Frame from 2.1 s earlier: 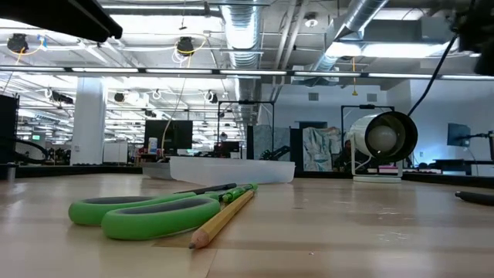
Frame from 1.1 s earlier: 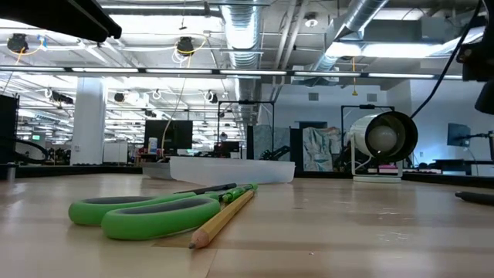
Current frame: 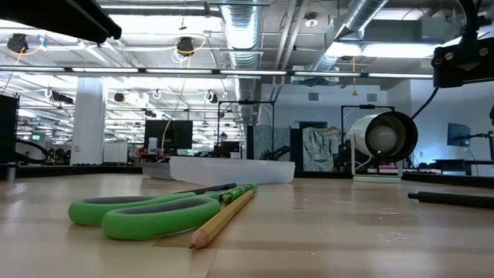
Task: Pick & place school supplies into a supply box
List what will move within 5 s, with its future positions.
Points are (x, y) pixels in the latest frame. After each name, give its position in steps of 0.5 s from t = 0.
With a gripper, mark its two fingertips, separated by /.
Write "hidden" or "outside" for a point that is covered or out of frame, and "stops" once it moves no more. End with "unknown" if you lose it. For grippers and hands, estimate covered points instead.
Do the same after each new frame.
black pen: (457, 200) (456, 201) (454, 202) (454, 202) (454, 202) (453, 202) (426, 201) (393, 201) (363, 196) (337, 185) (283, 140)
robot's left gripper: (118, 33)/(106, 37) (117, 33)/(106, 37) (117, 33)/(106, 37) (116, 35)/(103, 39) (116, 35)/(103, 39) (116, 35)/(103, 39) (116, 35)/(103, 39) (116, 36)/(104, 41) (115, 38)/(103, 43) (115, 38)/(104, 43) (122, 44)/(112, 51)
robot's right gripper: outside (476, 229)/(476, 219) (489, 236)/(488, 228) outside outside outside (486, 222)/(484, 220) (396, 208)/(395, 207) (351, 199)/(350, 198) (328, 185)/(328, 185) (276, 139)/(276, 139)

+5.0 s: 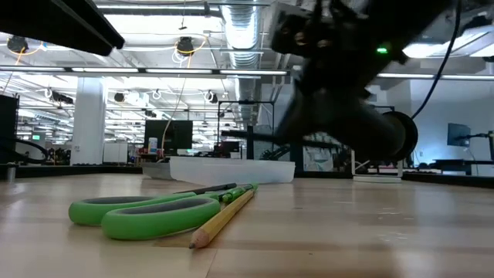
black pen: (283, 140) (254, 137) (242, 148) hidden hidden hidden hidden hidden hidden hidden hidden
black pen: (204, 190) (204, 190) (204, 190) (204, 190) (204, 190) (204, 190) (204, 190) (204, 190) (204, 190) (179, 190) (137, 191)
green-handled scissors: (153, 213) (153, 213) (153, 213) (153, 213) (153, 213) (153, 213) (153, 213) (153, 213) (151, 213) (137, 214) (115, 216)
robot's left gripper: (122, 44)/(112, 51) (133, 53)/(126, 63) (133, 51)/(127, 62) (132, 53)/(126, 64) (140, 52)/(135, 58) (158, 105)/(156, 108) (194, 125)/(195, 123) (216, 139)/(214, 140) (228, 181)/(228, 185) (221, 192)/(220, 197) (172, 192)/(165, 197)
robot's right gripper: (276, 139)/(276, 139) (255, 139)/(255, 139) (240, 150)/(240, 147) (248, 144)/(248, 135) (279, 101)/(279, 97) (322, 103)/(325, 99) (327, 106)/(331, 102) stops

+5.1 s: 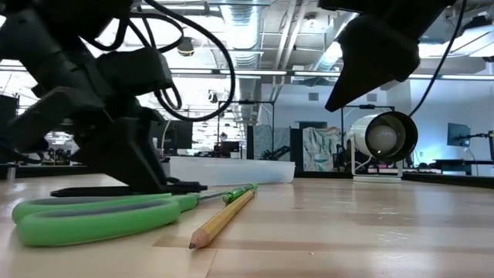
black pen: (129, 191) (121, 190) (115, 188) (115, 188) (115, 188) (114, 188) (113, 188) (116, 187) (126, 172) (162, 143) (210, 130)
robot's left gripper: (162, 190)/(155, 196) (136, 200)/(129, 205) (133, 183)/(132, 183) (130, 183)/(124, 187) (126, 182)/(115, 190) (125, 190)/(117, 196) (118, 199)/(115, 200) (118, 198)/(117, 198) (124, 175)/(123, 175) (165, 138)/(164, 139) (226, 130)/(226, 130)

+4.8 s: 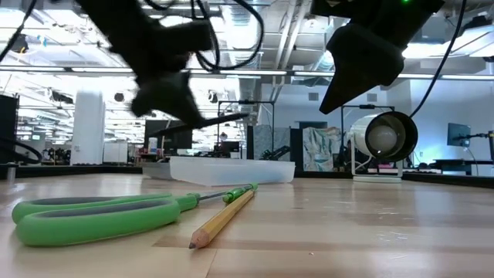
black pen: (198, 125) (228, 138) hidden hidden hidden hidden hidden hidden hidden hidden hidden
robot's left gripper: (200, 124)/(200, 125) (231, 136)/(231, 137) (230, 135)/(232, 139) (212, 144)/(206, 151) (186, 133)/(172, 141) (143, 136)/(124, 148) (149, 131)/(132, 144) (152, 132)/(136, 145) (153, 132)/(137, 145) (153, 132)/(137, 145) (150, 135)/(134, 147)
robot's right gripper: (323, 110)/(327, 105) (325, 111)/(328, 106) (322, 112)/(325, 107) (359, 113)/(359, 108) (436, 106)/(432, 104) outside outside outside outside outside outside

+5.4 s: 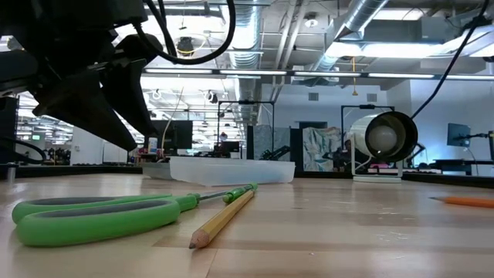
orange pencil: (469, 202) (451, 205) (428, 208) (395, 207) (377, 205) (377, 204) (377, 204) (377, 203) (374, 203) (371, 191) (350, 170)
yellow pencil: (222, 219) (222, 219) (222, 219) (206, 218) (191, 216) stops
robot's left gripper: (150, 135)/(134, 147) (144, 139)/(128, 151) (139, 142)/(123, 153) (127, 148)/(111, 159) (122, 148)/(105, 159) stops
robot's right gripper: outside outside (492, 239)/(488, 236) (369, 221)/(369, 219) (342, 223)/(343, 219) (354, 229)/(355, 225) (374, 233)/(373, 230) (383, 230)/(382, 228) (377, 226)/(377, 225) (376, 198)/(376, 197) (347, 171)/(347, 171)

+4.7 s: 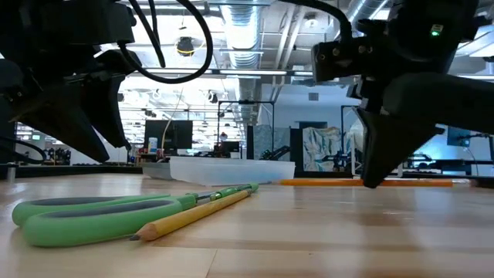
orange pencil: (370, 182) (326, 158) (272, 139) (244, 141) (242, 145) hidden hidden hidden hidden hidden hidden
robot's left gripper: (122, 147)/(105, 159) (124, 145)/(109, 156) (125, 144)/(110, 155) (120, 142)/(106, 154) (122, 140)/(109, 152) (128, 142)/(114, 154) (140, 127)/(109, 133) (168, 142)/(120, 154) (158, 199)/(113, 216) (107, 234)/(64, 252) (26, 225)/outside
robot's right gripper: (367, 182)/(367, 182) (331, 160)/(331, 160) (272, 135)/(272, 135) (247, 142)/(247, 142) (248, 151)/(247, 146) (266, 117)/(266, 110) (297, 82)/(298, 78) (314, 84)/(315, 79) stops

